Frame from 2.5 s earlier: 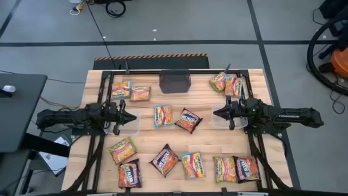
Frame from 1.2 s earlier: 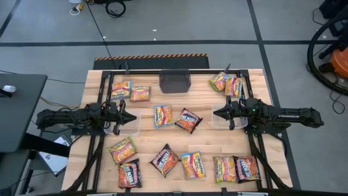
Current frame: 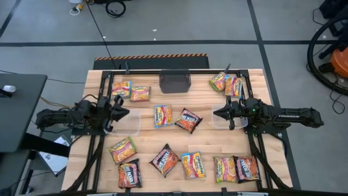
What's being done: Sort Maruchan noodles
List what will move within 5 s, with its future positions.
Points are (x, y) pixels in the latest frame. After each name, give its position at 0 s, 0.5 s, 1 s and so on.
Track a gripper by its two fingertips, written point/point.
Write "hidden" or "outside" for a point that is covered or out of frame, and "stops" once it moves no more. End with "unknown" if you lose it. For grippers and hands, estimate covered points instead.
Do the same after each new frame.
blue and yellow noodle packet: (163, 116) (163, 116) (163, 116) (163, 116) (163, 116) (169, 113) (175, 111) (172, 85) (167, 77) (163, 79) (160, 78)
robot's left gripper: (129, 110)/(129, 112) (149, 106)/(149, 107) (164, 115)/(165, 116) (167, 120)/(167, 128) (163, 122)/(164, 128) (163, 119)/(164, 121) (172, 112)/(172, 112) (165, 76)/(165, 76) (166, 74)/(166, 74) (156, 73)/(157, 73) (151, 74)/(151, 74)
robot's right gripper: (213, 113)/(213, 112) (214, 111)/(214, 110) (214, 107)/(214, 106) (202, 111)/(203, 107) (194, 121)/(194, 114) (194, 126)/(193, 119) (200, 135)/(199, 128) (201, 137)/(199, 130) (201, 138)/(199, 131) (198, 127)/(197, 120) (189, 118)/(189, 112)

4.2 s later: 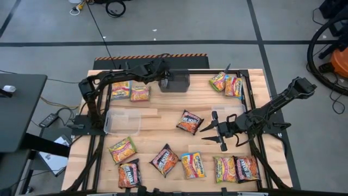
blue and yellow noodle packet: (121, 90) (121, 90) (121, 90) (121, 90) (121, 90) (121, 90) (120, 91) (121, 91) (123, 90) (131, 84) (148, 77)
robot's left gripper: (163, 74)/(163, 74) (154, 72)/(154, 73) (149, 73)/(152, 74) (150, 71)/(155, 73) (130, 76)/(135, 79) (125, 85)/(131, 86) (127, 89)/(132, 90) (129, 91)/(135, 94) (128, 92)/(131, 94) (132, 87)/(132, 87) (145, 69)/(145, 69)
robot's right gripper: (201, 138)/(199, 131) (194, 121)/(194, 114) (188, 118)/(188, 112) (187, 118)/(188, 111) (187, 118)/(188, 112) (187, 120)/(188, 114) (188, 120)/(188, 114) (187, 119)/(188, 113) (187, 119)/(188, 113) (187, 119)/(188, 112) (188, 122)/(189, 115)

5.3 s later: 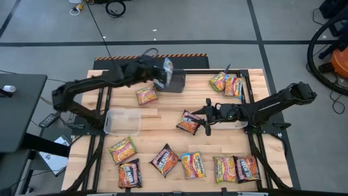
blue and yellow noodle packet: (167, 72) (171, 74) (169, 73) (173, 73) (177, 73) (180, 74) stops
robot's left gripper: (164, 69)/(164, 69) (170, 71)/(170, 71) (168, 69)/(168, 69) (173, 69)/(173, 69) (178, 69)/(178, 69) (181, 73)/(181, 73) (179, 72)/(183, 73) (182, 72)/(187, 73) (183, 71)/(188, 72) (178, 68)/(183, 71) (165, 90)/(168, 96)
robot's right gripper: (191, 120)/(191, 113) (192, 121)/(192, 115) (189, 109)/(191, 104) (189, 101)/(191, 96) (189, 102)/(191, 96) (190, 103)/(192, 97) (195, 97)/(198, 92) (199, 92)/(202, 88) (201, 91)/(205, 86) (217, 87)/(222, 85) (224, 93)/(230, 92)

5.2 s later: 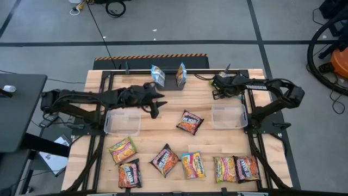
blue and yellow noodle packet: (234, 89) (229, 91) (224, 94) (224, 95) (225, 95) (225, 95) (225, 95) (225, 95) (209, 87) (184, 75) (170, 71)
robot's left gripper: (165, 97)/(167, 103) (164, 106)/(166, 113) (164, 106)/(166, 113) (164, 109)/(166, 116) (162, 110)/(164, 117) (159, 107)/(161, 114) (158, 108)/(160, 115) (158, 108)/(160, 115) (154, 104)/(156, 112) (142, 104)/(145, 111) (142, 107)/(144, 114)
robot's right gripper: (224, 95)/(229, 94) (227, 95)/(227, 95) (214, 86)/(214, 86) (206, 89)/(206, 89) (206, 94)/(207, 93) (210, 95)/(216, 92) (216, 97)/(221, 95) (218, 97)/(221, 96) (215, 92)/(215, 92) (184, 77)/(184, 77) (170, 71)/(170, 71)

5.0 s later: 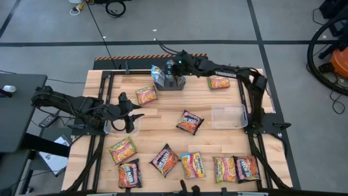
blue and yellow noodle packet: (170, 71) (166, 74) (170, 76) (174, 76) (177, 75) (176, 76) stops
robot's left gripper: (142, 107)/(144, 114) (142, 107)/(144, 114) (143, 107)/(144, 114) (142, 110)/(144, 117) (142, 108)/(144, 115) (147, 102)/(150, 108) (154, 102)/(157, 108) (156, 112)/(158, 119) (154, 140)/(153, 147) (155, 143)/(153, 151) (155, 143)/(153, 151)
robot's right gripper: (170, 71)/(170, 71) (164, 78)/(165, 78) (164, 77)/(164, 77) (172, 76)/(172, 76) (181, 75)/(181, 75) (183, 72)/(185, 72) (183, 70)/(186, 69) (187, 120)/(188, 116) (199, 173)/(196, 166) (197, 182)/(195, 176) (196, 176)/(195, 173)

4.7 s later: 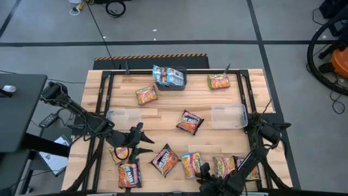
blue and yellow noodle packet: (159, 76) (159, 76) (159, 76) (159, 76) (159, 76) (159, 76) (161, 76) (165, 76) (166, 77) (169, 77) (169, 78)
blue and yellow noodle packet: (193, 165) (192, 165) (186, 125) (179, 81) (178, 71) (177, 70) (179, 72) (181, 73) (184, 75) (188, 77) (187, 77)
robot's left gripper: (155, 143)/(153, 151) (155, 143)/(153, 151) (151, 129)/(151, 137) (148, 102)/(150, 108) (154, 85)/(157, 90) (161, 78)/(165, 82) (161, 76)/(166, 78) (163, 76)/(167, 77) (163, 77)/(167, 78) (170, 76)/(170, 76) (173, 75)/(175, 76)
robot's right gripper: (197, 180)/(196, 175) (195, 173)/(195, 173) (183, 129)/(183, 129) (179, 70)/(179, 70) (179, 67)/(179, 67) (179, 66)/(179, 66) (181, 70)/(181, 70) (182, 70)/(184, 69) (182, 67)/(185, 65) (198, 71)/(201, 68) (199, 81)/(202, 77)

